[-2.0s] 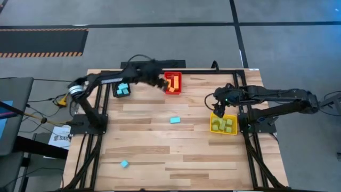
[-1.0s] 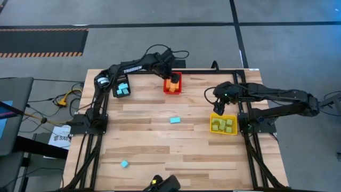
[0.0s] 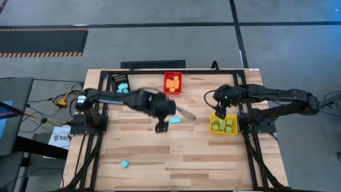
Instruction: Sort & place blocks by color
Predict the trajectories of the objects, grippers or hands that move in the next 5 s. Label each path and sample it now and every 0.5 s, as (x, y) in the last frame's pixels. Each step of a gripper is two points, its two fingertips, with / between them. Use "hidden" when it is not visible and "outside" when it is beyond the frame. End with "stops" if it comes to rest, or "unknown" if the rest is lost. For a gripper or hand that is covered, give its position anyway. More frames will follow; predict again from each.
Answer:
robot's left gripper: (167, 107)/(168, 120) (148, 138)/(150, 152) (133, 150)/(140, 162) (123, 157)/(131, 167) (137, 151)/(143, 163) (141, 132)/(147, 143) (142, 125)/(147, 135) (150, 122)/(157, 128) (165, 124)/(170, 125) (167, 122)/(172, 124) (169, 121)/(171, 122)
robot's right gripper: (212, 108)/(216, 100) (208, 112)/(210, 103) (202, 118)/(204, 109) (196, 123)/(197, 114) (177, 124)/(176, 114) (176, 124)/(175, 116) (176, 127)/(175, 118) (178, 125)/(178, 122) (174, 125)/(174, 121) (172, 124)/(171, 120) (171, 125)/(171, 121)

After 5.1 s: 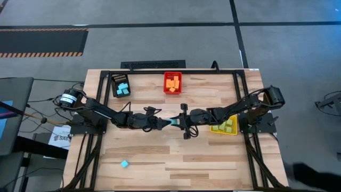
long blue block: (172, 122) (172, 121) (153, 97) hidden hidden hidden (117, 84) hidden (117, 84) stops
robot's left gripper: (169, 121)/(171, 122) (170, 121)/(170, 121) (152, 98)/(153, 99) (118, 83)/(119, 83) (115, 81)/(116, 81) (114, 79)/(116, 79) (113, 77)/(120, 79) (126, 97)/(133, 103) (129, 143)/(136, 150) (124, 158)/(131, 165) (122, 160)/(129, 167)
robot's right gripper: (171, 124)/(171, 120) (171, 126)/(171, 119) (180, 126)/(179, 116) (180, 126)/(180, 116) (182, 126)/(181, 117) (184, 127)/(184, 117) (184, 127)/(184, 117) (184, 128)/(184, 118) (185, 131)/(184, 122) stops

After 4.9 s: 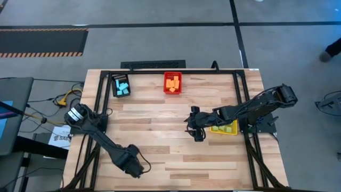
robot's left gripper: (123, 159)/(129, 166) (123, 161)/(128, 167) (133, 151)/(135, 154) (128, 100)/(130, 102) (121, 79)/(124, 80) (118, 80)/(125, 81) (125, 69)/(137, 74) (145, 91)/(146, 99) (137, 102)/(137, 102) (133, 102)/(133, 102) (132, 100)/(132, 100)
robot's right gripper: (185, 131)/(184, 122) (185, 131)/(184, 122) (185, 131)/(185, 122) (186, 131)/(186, 121) (187, 130)/(186, 120) (188, 128)/(187, 119) (189, 125)/(188, 115) (199, 114)/(199, 105) (206, 111)/(207, 105) (211, 108)/(211, 108) (212, 105)/(212, 105)

